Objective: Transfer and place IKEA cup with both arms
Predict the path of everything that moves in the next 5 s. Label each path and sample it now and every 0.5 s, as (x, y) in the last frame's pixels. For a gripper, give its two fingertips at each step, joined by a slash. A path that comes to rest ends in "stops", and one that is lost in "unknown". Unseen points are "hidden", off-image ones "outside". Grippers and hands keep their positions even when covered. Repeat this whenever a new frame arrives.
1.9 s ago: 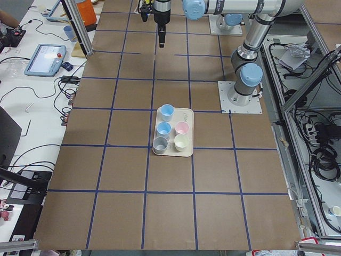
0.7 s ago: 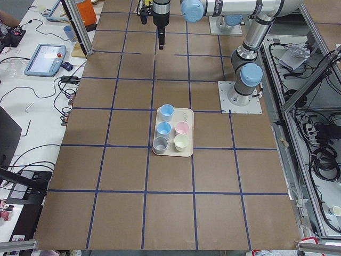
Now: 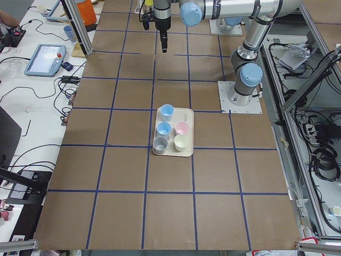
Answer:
robot's left gripper: (165, 52)/(163, 42) (160, 55)/(159, 44) (157, 50)/(157, 39) (153, 50)/(152, 39) (154, 49)/(154, 38) (152, 49)/(152, 38) (151, 46)/(152, 36) (153, 40)/(155, 30) (153, 41)/(155, 30) stops

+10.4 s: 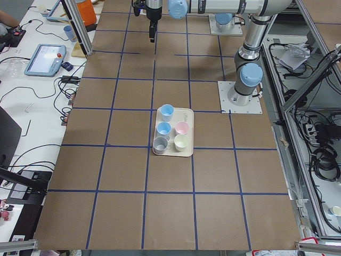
robot's left gripper: (153, 42)/(154, 32) (152, 42)/(154, 32) (152, 42)/(154, 32) (153, 42)/(154, 31) (153, 32)/(154, 18) (156, 9)/outside (160, 3)/outside outside outside outside outside

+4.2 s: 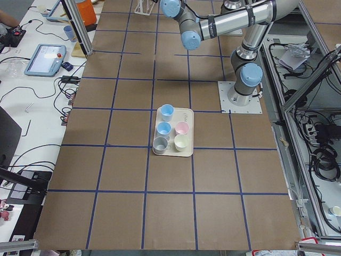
yellow cup: hidden hidden hidden hidden hidden hidden hidden hidden (150, 15) (153, 46) (160, 80)
robot's left gripper: outside outside outside outside outside outside outside outside (148, 2)/(148, 2) (151, 47)/(151, 46) (160, 81)/(160, 80)

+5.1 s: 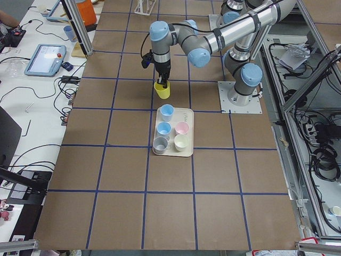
yellow cup: (162, 90) (172, 96) (183, 102) (186, 105) (187, 107) (188, 110) stops
robot's left gripper: (166, 88)/(166, 88) (178, 95)/(179, 95) (188, 100)/(188, 100) (188, 104)/(188, 104) (189, 108)/(189, 108) (188, 109)/(188, 108) (182, 106)/(184, 96) (180, 75)/(182, 63) (185, 42)/(186, 32) (173, 31)/(176, 22) (161, 36)/(164, 26)
robot's right gripper: outside (167, 0)/outside outside outside stops

